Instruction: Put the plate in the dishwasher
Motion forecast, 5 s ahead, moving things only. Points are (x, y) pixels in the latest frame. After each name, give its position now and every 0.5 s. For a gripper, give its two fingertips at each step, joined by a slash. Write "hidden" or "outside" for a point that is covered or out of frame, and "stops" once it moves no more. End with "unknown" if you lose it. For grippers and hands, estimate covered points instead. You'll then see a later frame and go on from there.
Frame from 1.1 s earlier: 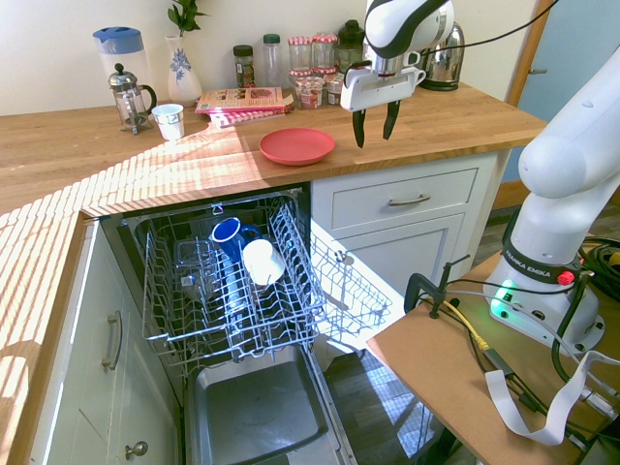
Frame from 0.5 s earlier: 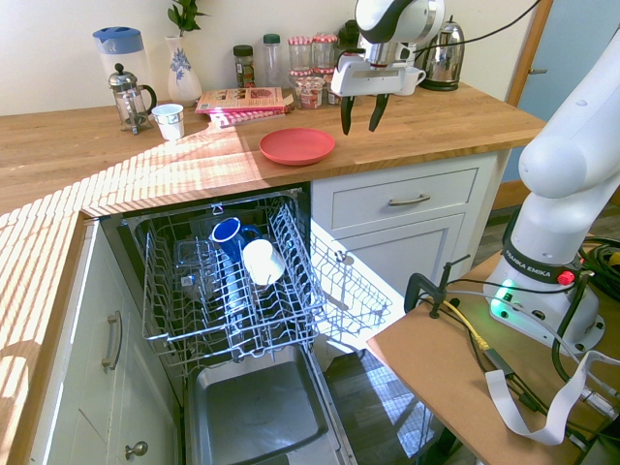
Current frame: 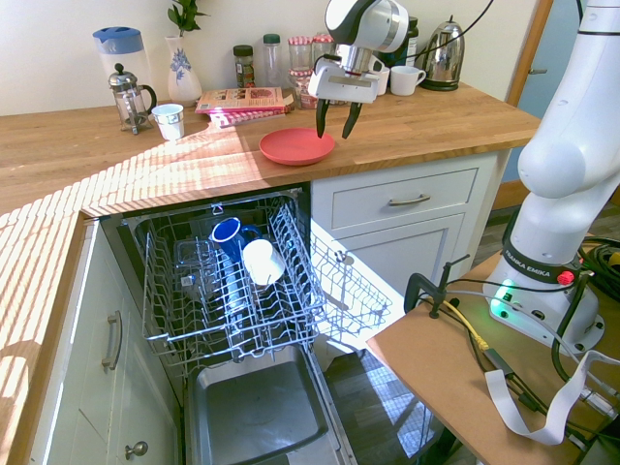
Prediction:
red plate: (296, 146) (296, 146) (294, 147) (288, 149) (283, 146) (233, 147) (185, 202) (199, 258) (212, 288) (222, 300) (231, 310)
robot gripper: (320, 138)/(344, 139) (310, 141)/(334, 140) (311, 144)/(327, 140) (313, 145)/(321, 142) (308, 133)/(312, 130) (251, 118)/(255, 115) (189, 160)/(192, 157) (188, 223)/(191, 220) (195, 262)/(198, 260) (208, 274)/(209, 275) (219, 285)/(219, 288)

